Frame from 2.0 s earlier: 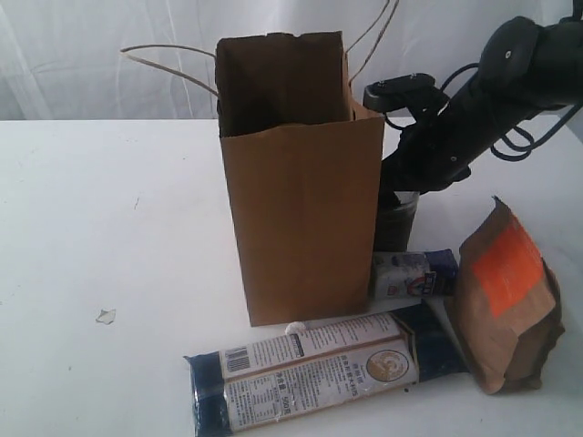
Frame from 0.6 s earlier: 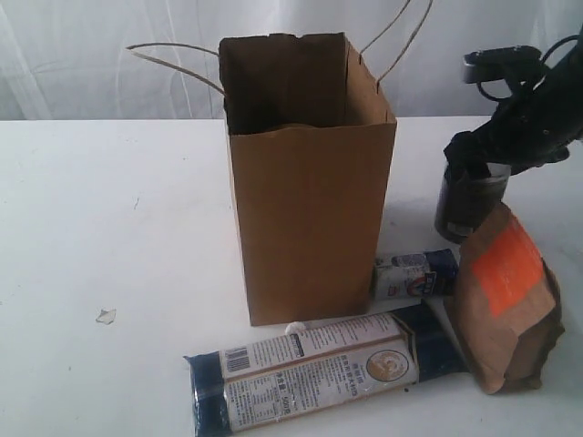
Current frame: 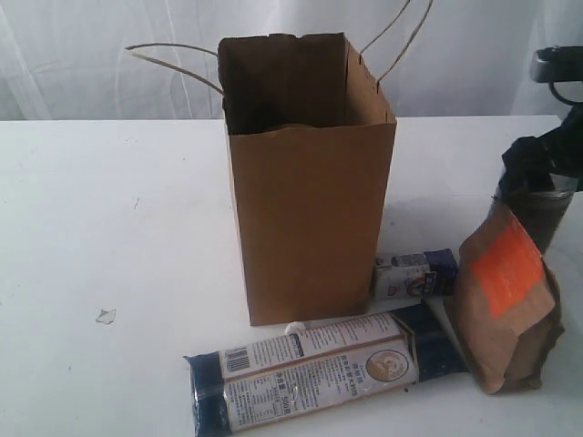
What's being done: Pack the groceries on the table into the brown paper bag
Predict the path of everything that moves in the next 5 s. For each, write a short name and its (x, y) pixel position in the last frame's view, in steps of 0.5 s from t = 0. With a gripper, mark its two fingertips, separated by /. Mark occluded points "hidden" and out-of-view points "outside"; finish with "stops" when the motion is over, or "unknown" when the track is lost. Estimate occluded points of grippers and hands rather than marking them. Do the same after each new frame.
dark jar with clear lid: (530, 214) (572, 278) (572, 390) (525, 397) (490, 404) (464, 411) (437, 417) (437, 417) (437, 418) (431, 393) (413, 259)
robot's right gripper: (507, 190)/(570, 184) (560, 244)/outside (578, 356)/outside (520, 410)/outside (463, 431)/(508, 364) outside/(468, 392) outside/(467, 397) outside/(465, 385) outside/(458, 392) outside/(444, 394) (393, 404)/(430, 324)

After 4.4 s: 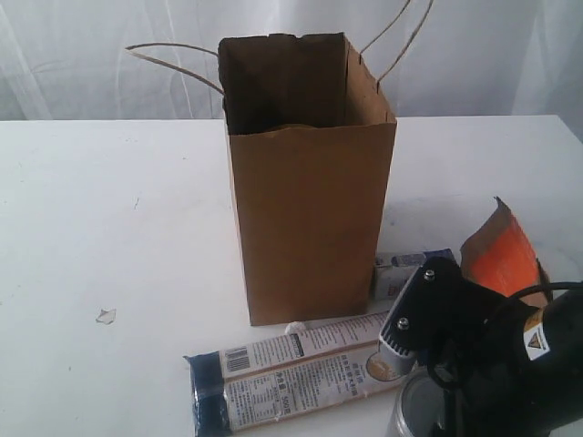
dark jar with clear lid: (435, 420) (417, 286) (399, 152) (349, 64) (310, 60) (297, 84) (287, 88) (282, 90) (278, 93) (277, 96) (282, 97)
robot's right gripper: outside/(443, 394) outside/(436, 360) (381, 221)/(432, 148) outside (264, 65)/(320, 22) (270, 89)/(324, 58) (256, 85)/(310, 56) (254, 76)/(308, 48) (246, 82)/(300, 57) (244, 84)/(299, 61) (241, 67)/(304, 42)

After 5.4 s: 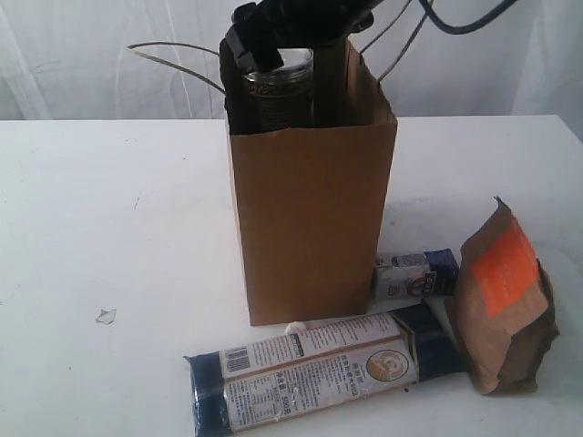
robot's right gripper: (241, 58)/(306, 32) outside outside outside outside (561, 284)/outside (438, 281)/(428, 194) (435, 288)/(427, 212) (414, 298)/(404, 231) (404, 301)/(395, 241) (402, 301)/(396, 242)

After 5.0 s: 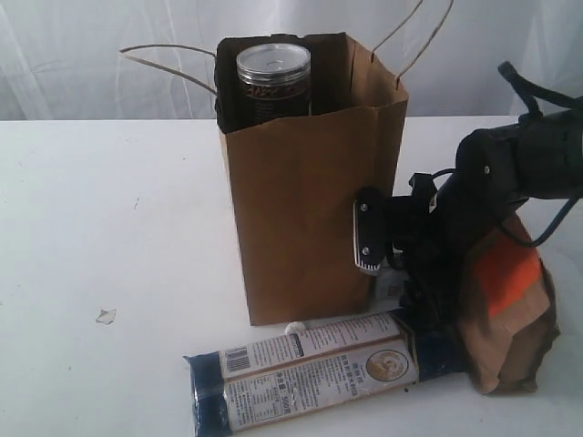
small blue and white carton: (414, 277) (414, 279) (422, 289) (424, 223) (463, 193) (450, 256) (420, 316) (345, 272) (296, 72) (329, 25) (334, 44)
brown pouch with orange label: (505, 299) (503, 300) (523, 320) (523, 326) stops
robot's right gripper: (402, 301)/(396, 242) (401, 305)/(394, 247) (410, 309)/(405, 272) (414, 239)/(418, 197) (457, 217)/(462, 166) (487, 275)/(485, 215) (398, 364)/(400, 306) (316, 283)/(343, 240) (252, 6)/outside outside (303, 47)/(346, 24)

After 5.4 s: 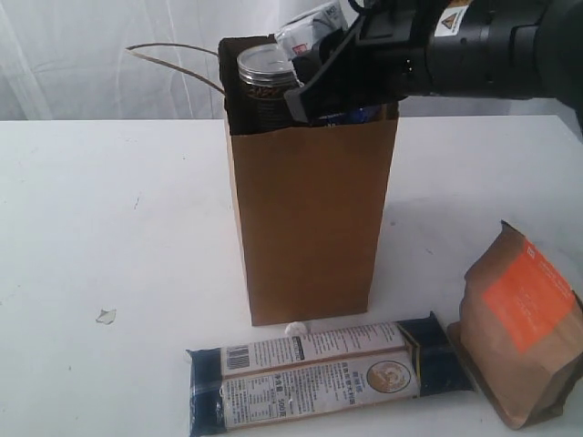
small blue and white carton: (330, 66) (332, 80) hidden hidden hidden hidden hidden hidden hidden hidden hidden
robot's right gripper: (298, 67)/(338, 45) (300, 82)/(340, 62) (295, 84)/(345, 63) (296, 90)/(345, 68) (358, 76)/(412, 32) (474, 294)/(501, 232) (457, 415)/(478, 358) (409, 351)/(445, 317) (477, 225)/(525, 195) (527, 267)/(581, 246) (481, 287)/(529, 274)

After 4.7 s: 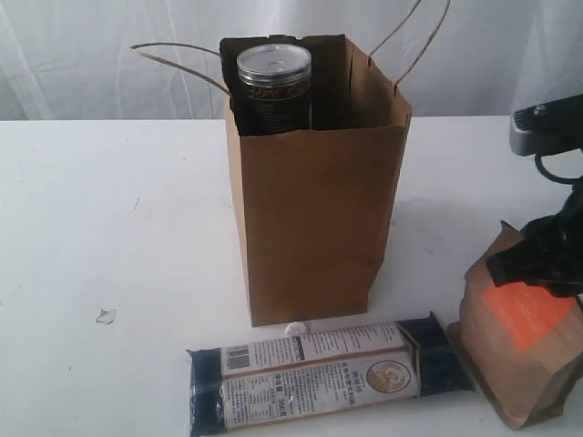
dark jar with clear lid: (274, 97) (274, 97) (274, 97) (274, 97) (274, 97) (274, 97) (274, 97) (274, 97) (274, 97) (267, 95) (259, 91)
brown pouch with orange label: (523, 326) (522, 325) (533, 226) (563, 14) hidden (406, 7) (409, 35) (412, 62) (399, 77) (360, 105) (333, 116)
robot's right gripper: (523, 274)/(576, 258) (486, 298)/(527, 286) (532, 235)/(543, 231) outside outside outside outside (407, 13)/(418, 8) (373, 54)/(380, 43) (327, 96)/(329, 85) (289, 115)/(290, 105)

